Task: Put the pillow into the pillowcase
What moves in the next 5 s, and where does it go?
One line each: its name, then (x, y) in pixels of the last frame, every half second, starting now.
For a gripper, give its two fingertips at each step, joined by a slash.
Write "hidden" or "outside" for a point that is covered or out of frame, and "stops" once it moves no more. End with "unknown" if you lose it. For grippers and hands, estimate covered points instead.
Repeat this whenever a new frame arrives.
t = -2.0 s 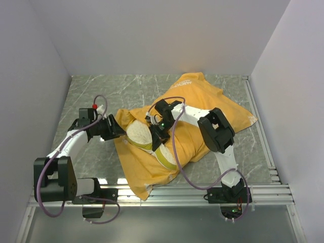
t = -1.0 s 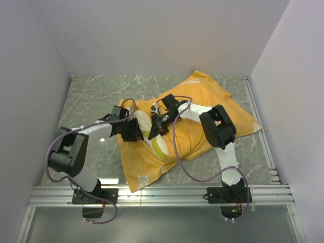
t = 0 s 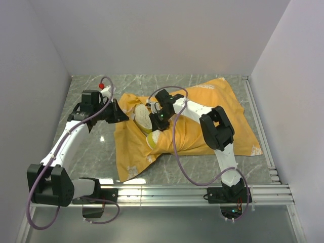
yellow and blue Mickey pillowcase: (186, 127) (191, 125) (195, 122) (195, 121) (194, 120) (193, 121) (193, 121) (193, 121) (193, 121) (193, 122) (192, 124)
white pillow with yellow-green band: (182, 120) (187, 119) (191, 117) (191, 116) hidden hidden hidden hidden hidden hidden hidden
robot's left gripper: (128, 118)/(128, 118) (138, 117)/(138, 117) (135, 131)/(135, 131) (146, 132)/(146, 132) (151, 121)/(151, 121) (147, 123)/(147, 123) (148, 120)/(148, 120) (148, 122)/(148, 122) (148, 123)/(148, 123) stops
robot's right gripper: (155, 137)/(155, 137) (155, 139)/(155, 139) (158, 122)/(158, 122) (155, 118)/(155, 118) (150, 116)/(153, 118) (155, 118)/(159, 119) (152, 144)/(153, 144) (159, 126)/(164, 126) (155, 130)/(164, 129) (159, 127)/(159, 127) (168, 121)/(168, 121)

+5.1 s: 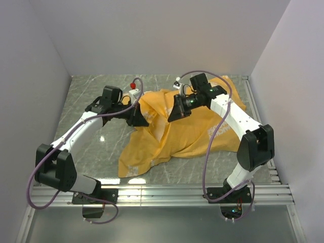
yellow and blue Mickey pillowcase: (191, 124) (189, 125) (186, 124) (181, 119) (177, 116) (165, 105) (165, 104) (165, 104) (166, 101) (172, 90) (178, 111)
robot's left gripper: (149, 125)/(149, 125) (156, 119)/(160, 122) (109, 115)/(119, 115) (111, 139)/(119, 137) (112, 126)/(112, 126) (89, 120)/(96, 120) (95, 132)/(107, 137) (97, 136)/(110, 140) (107, 128)/(107, 128) (91, 79)/(91, 79) (59, 54)/(59, 54)
robot's right gripper: (168, 121)/(168, 121) (167, 120)/(167, 120) (151, 113)/(151, 113) (160, 107)/(170, 105) (202, 142)/(214, 138) (192, 118)/(204, 114) (237, 130)/(252, 127) (231, 128)/(240, 124) (231, 124)/(231, 124) (253, 77)/(253, 77) (281, 56)/(281, 56)

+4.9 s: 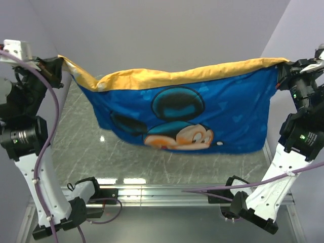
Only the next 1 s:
yellow and blue Mickey pillowcase: (180, 106) (171, 122) (165, 123)
robot's left gripper: (62, 56)/(62, 56) (83, 74)/(84, 74) (69, 80)/(85, 77)
robot's right gripper: (280, 58)/(280, 58) (236, 76)/(237, 76) (230, 78)/(245, 76)

